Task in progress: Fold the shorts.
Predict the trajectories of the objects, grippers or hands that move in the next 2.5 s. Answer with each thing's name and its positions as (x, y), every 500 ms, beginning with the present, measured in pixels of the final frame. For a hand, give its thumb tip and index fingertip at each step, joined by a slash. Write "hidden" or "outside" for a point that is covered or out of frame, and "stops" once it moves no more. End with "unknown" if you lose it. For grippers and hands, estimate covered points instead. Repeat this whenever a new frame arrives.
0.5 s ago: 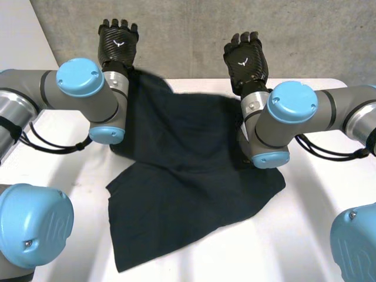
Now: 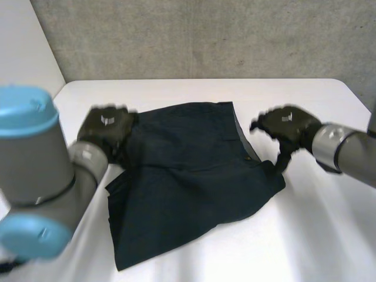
dark shorts: (183, 175) (182, 173) (180, 171) (187, 171) (210, 178) (207, 147)
left robot hand: (127, 166)/(137, 116) (135, 260)/(145, 210) (139, 242)/(145, 215) (134, 227)/(143, 205) (135, 173)/(140, 157) (156, 110)/(161, 94)
right robot hand: (278, 170)/(251, 129) (283, 201)/(256, 170) (271, 184)/(256, 167) (278, 181)/(266, 167) (285, 178)/(276, 166) (267, 115)/(259, 100)

